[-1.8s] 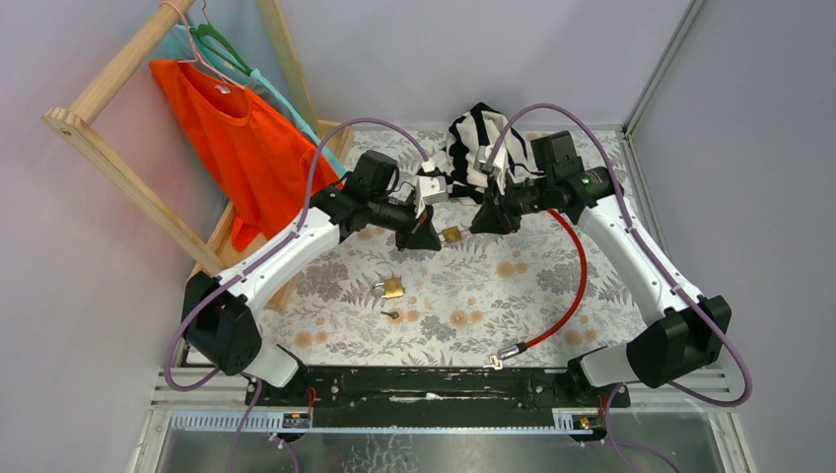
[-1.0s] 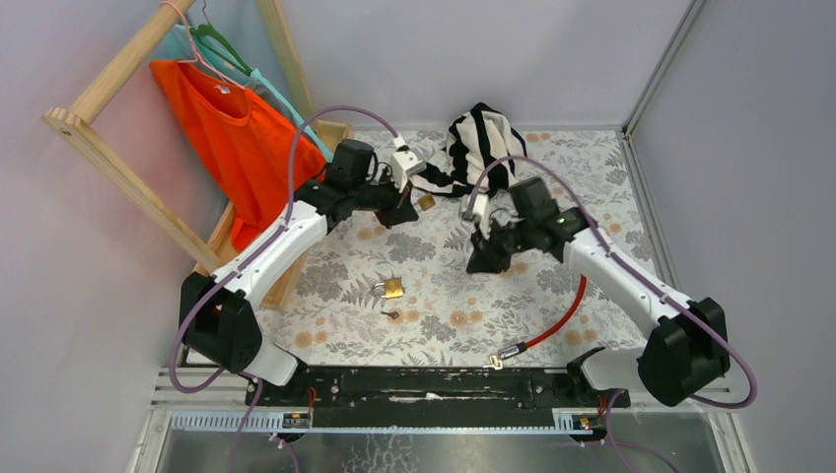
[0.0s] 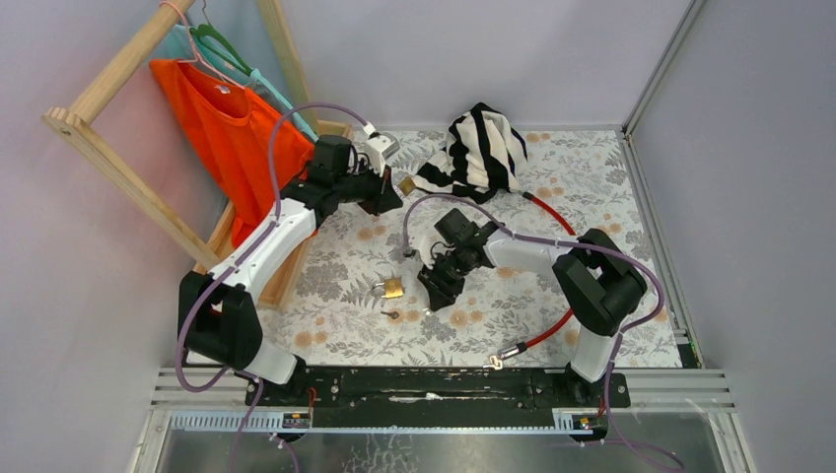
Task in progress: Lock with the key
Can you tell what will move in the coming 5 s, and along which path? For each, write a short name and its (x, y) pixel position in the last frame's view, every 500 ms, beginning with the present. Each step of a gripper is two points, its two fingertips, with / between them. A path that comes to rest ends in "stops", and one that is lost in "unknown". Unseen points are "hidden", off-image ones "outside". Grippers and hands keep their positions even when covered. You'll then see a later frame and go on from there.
small brass padlock: (405, 187) (427, 244) (437, 276) (438, 284) (436, 285) (436, 285) (436, 285) hidden (436, 285) hidden hidden
robot's left gripper: (403, 202)/(403, 202) (417, 250)/(417, 250) (430, 289)/(431, 291) (424, 287)/(430, 295) (407, 245)/(422, 272) (389, 200)/(412, 232) (432, 232)/(446, 269) (494, 299)/(496, 337) (506, 335)/(509, 371) (505, 326)/(507, 351) (482, 291)/(487, 314)
robot's right gripper: (433, 310)/(436, 300) (461, 275)/(474, 249) (498, 256)/(522, 236) (500, 257)/(524, 237) (507, 254)/(535, 234) (527, 240)/(560, 223) (545, 232)/(580, 220) (551, 229)/(582, 219) (551, 228)/(583, 221) (548, 226)/(575, 219) (554, 220)/(568, 215)

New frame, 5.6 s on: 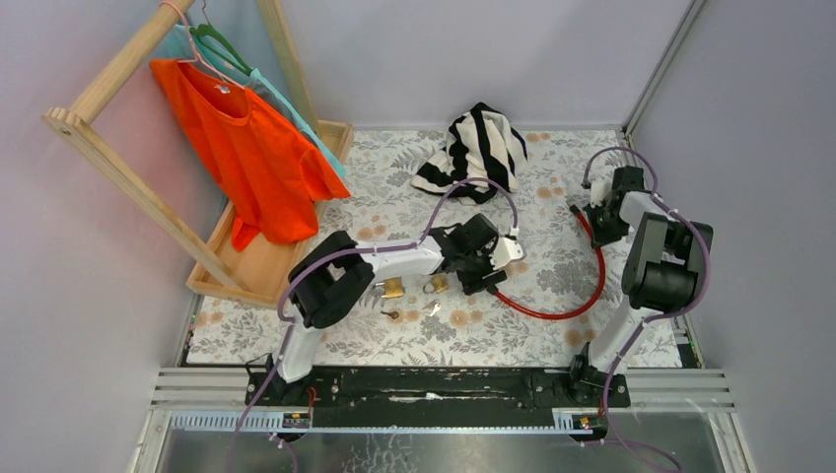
red cable lock: (555, 273) (541, 278) (538, 280) (537, 279) (537, 278) (537, 278) (538, 278) (540, 278) (537, 278) (527, 274) (523, 268)
robot's left gripper: (473, 265)/(482, 289) (458, 240)/(473, 262) (439, 239)/(459, 265) (431, 239)/(451, 266) (434, 244)/(454, 270) (454, 275)/(472, 294) (453, 289)/(470, 309) (459, 283)/(478, 302) (469, 263)/(491, 278) (470, 251)/(488, 261) (471, 238)/(486, 247)
robot's right gripper: (594, 246)/(596, 246) (586, 262)/(594, 262) (578, 260)/(600, 261) (585, 249)/(605, 250) (593, 245)/(600, 246) (595, 243)/(601, 244) (595, 243)/(601, 244) (595, 244)/(600, 245) (586, 249)/(590, 250) (568, 252)/(572, 253) (566, 253)/(570, 254)

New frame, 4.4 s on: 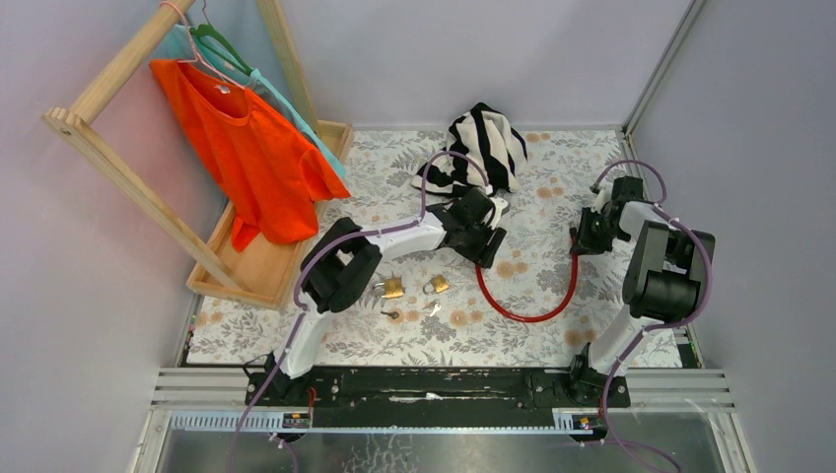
red cable lock: (528, 276) (524, 269) (522, 266) (520, 264) (518, 262) (507, 261) (490, 253) (475, 244) (470, 242) (466, 243) (464, 244)
cable lock keys: hidden hidden hidden hidden hidden hidden (470, 196) (469, 184) (474, 179) stops
robot's left gripper: (470, 253)/(489, 264) (471, 240)/(486, 249) (469, 233)/(486, 242) (466, 226)/(482, 235) (467, 226)/(475, 230) (461, 231)/(468, 235) (454, 217)/(462, 221) (454, 202)/(461, 205) (460, 194)/(465, 196) stops
robot's right gripper: (571, 252)/(575, 253) (566, 253)/(570, 254) (566, 253)/(570, 254) (565, 254)/(569, 255) (564, 254)/(568, 255) (552, 248)/(555, 249) (527, 235)/(530, 234) (503, 227)/(506, 225) (500, 227)/(502, 225) (494, 233)/(496, 231) (491, 234)/(493, 232)

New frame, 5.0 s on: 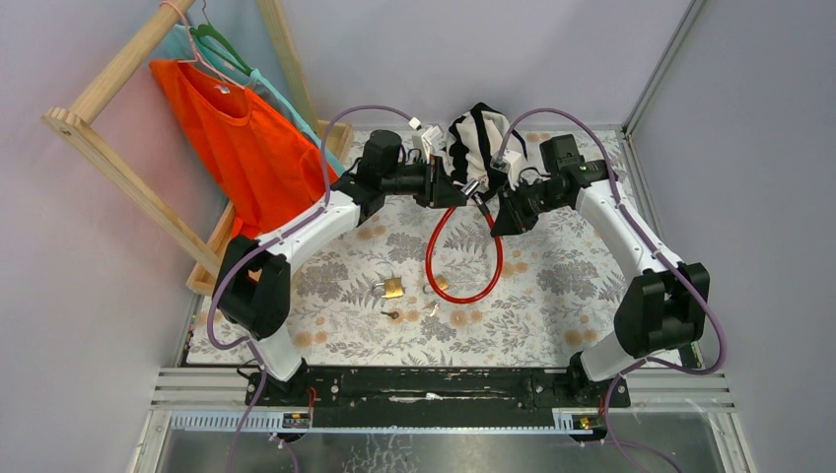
red cable lock: (464, 244) (462, 244) (462, 245) (468, 246) (478, 249) (488, 251) (495, 258) (494, 263) (483, 267) (478, 273) (481, 260)
cable lock keys: (477, 182) (478, 182) (479, 184) (481, 184) (483, 189) (485, 191) (480, 201) (478, 207) (476, 214) (477, 218) (484, 209)
robot's left gripper: (463, 199)/(468, 200) (464, 200)/(468, 202) (465, 202)/(470, 203) (468, 205)/(472, 208) (470, 211)/(474, 216) (475, 212)/(480, 217) (474, 223)/(477, 229) (472, 228)/(474, 236) (466, 232)/(468, 239) (468, 238)/(470, 245) (469, 229)/(472, 236)
robot's right gripper: (491, 234)/(493, 232) (489, 235)/(491, 232) (490, 235)/(492, 232) (493, 234)/(496, 232) (501, 233)/(503, 230) (506, 235)/(508, 233) (506, 241)/(509, 238) (503, 241)/(505, 238) (495, 246)/(497, 243) (484, 248)/(487, 242) (486, 238)/(488, 236)

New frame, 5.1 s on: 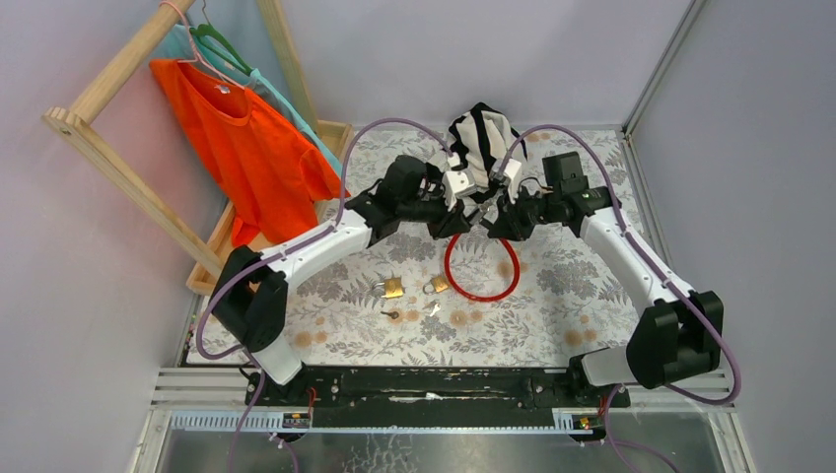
cable lock keys: (485, 206) (490, 198) (492, 201) (496, 209) stops
robot's right gripper: (488, 233)/(489, 231) (488, 219)/(490, 216) (488, 226)/(489, 222) (487, 234)/(493, 222) (492, 235)/(506, 215) (508, 213)/(521, 198) (498, 210)/(505, 205) (499, 215)/(502, 212) stops

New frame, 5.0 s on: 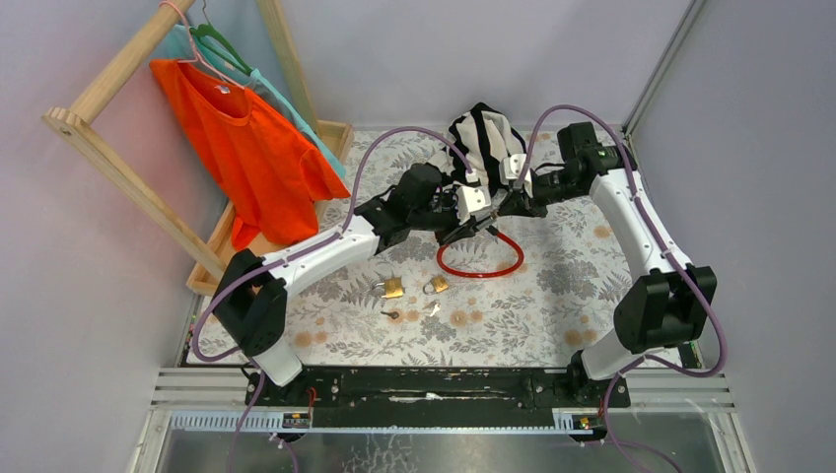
cable lock keys: (498, 214) (498, 214) (503, 217) (502, 218) (500, 217) (502, 217) (500, 217) (500, 217) (505, 211) (516, 200) (532, 175)
robot's left gripper: (475, 228)/(477, 236) (475, 229)/(477, 237) (477, 231)/(478, 239) (477, 232)/(479, 240) (477, 232)/(479, 240) (477, 232)/(479, 240) (476, 231)/(478, 240) (475, 232)/(476, 240) (474, 229)/(476, 237) (469, 230)/(471, 238) (483, 210)/(487, 216)
robot's right gripper: (498, 213)/(498, 210) (502, 217)/(500, 205) (504, 226)/(502, 208) (502, 222)/(501, 214) (501, 220)/(500, 215) (502, 222)/(500, 214) (501, 219)/(501, 217) (501, 218)/(501, 218) (507, 213)/(507, 213) (522, 197)/(522, 197) (538, 172)/(538, 172)

